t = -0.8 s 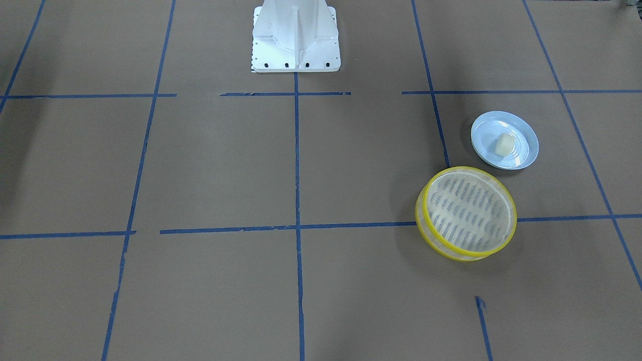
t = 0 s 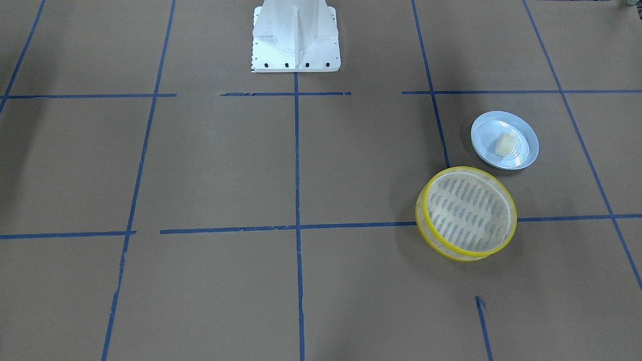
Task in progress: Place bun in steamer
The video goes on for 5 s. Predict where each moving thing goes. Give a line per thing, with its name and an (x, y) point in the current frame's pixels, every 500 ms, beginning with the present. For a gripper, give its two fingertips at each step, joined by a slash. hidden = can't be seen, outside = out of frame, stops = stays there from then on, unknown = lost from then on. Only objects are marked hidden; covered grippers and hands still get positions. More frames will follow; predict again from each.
white bun: (505, 144) (505, 144) (505, 144) (505, 144) (505, 144) (505, 144) (503, 146) (502, 147) (501, 148) (484, 179) (472, 204)
robot's left gripper: outside (629, 134)/(593, 122) (557, 147)/(523, 137) (533, 153)/(499, 144) (520, 151)/(489, 144) (515, 151)/(489, 145) (509, 150)/(493, 147) (504, 150)/(492, 147) (501, 152)/(490, 149) (482, 181)/(470, 178) (473, 207)/(462, 206)

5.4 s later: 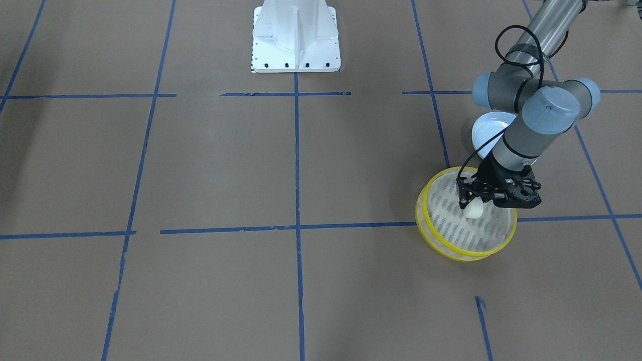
robot's left gripper: (475, 209)/(463, 209) (469, 207)/(456, 206) (473, 206)/(450, 205) (492, 203)/(456, 202) (574, 185)/(529, 182) outside outside outside stops

